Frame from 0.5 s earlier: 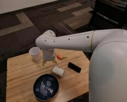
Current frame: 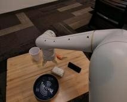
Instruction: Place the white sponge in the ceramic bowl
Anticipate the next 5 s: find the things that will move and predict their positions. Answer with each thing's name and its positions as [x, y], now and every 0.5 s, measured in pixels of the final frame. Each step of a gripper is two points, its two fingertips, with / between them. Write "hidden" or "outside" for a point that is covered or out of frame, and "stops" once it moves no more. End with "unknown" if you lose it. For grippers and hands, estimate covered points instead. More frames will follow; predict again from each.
robot's right gripper: [44, 67]/[57, 65] [44, 67]/[57, 65] [44, 67]/[57, 65] [44, 67]/[57, 65] [44, 67]/[57, 65] [44, 67]/[57, 65] [44, 67]/[57, 65] [51, 68]/[62, 63] [56, 71]/[62, 62] [58, 72]/[62, 61] [53, 71]/[57, 61]

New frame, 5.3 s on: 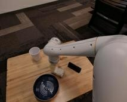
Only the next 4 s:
white sponge: [58, 72] [58, 72] [58, 72] [57, 71] [51, 69] [45, 68] [42, 70] [42, 78] [43, 86]
robot's right gripper: [52, 72]/[56, 62] [52, 76]/[56, 66] [52, 77]/[56, 68] [54, 69]/[54, 68] [43, 67]/[43, 66] [39, 69]/[39, 68] [33, 73]/[33, 72] [32, 85]/[32, 84] [38, 89]/[39, 87]

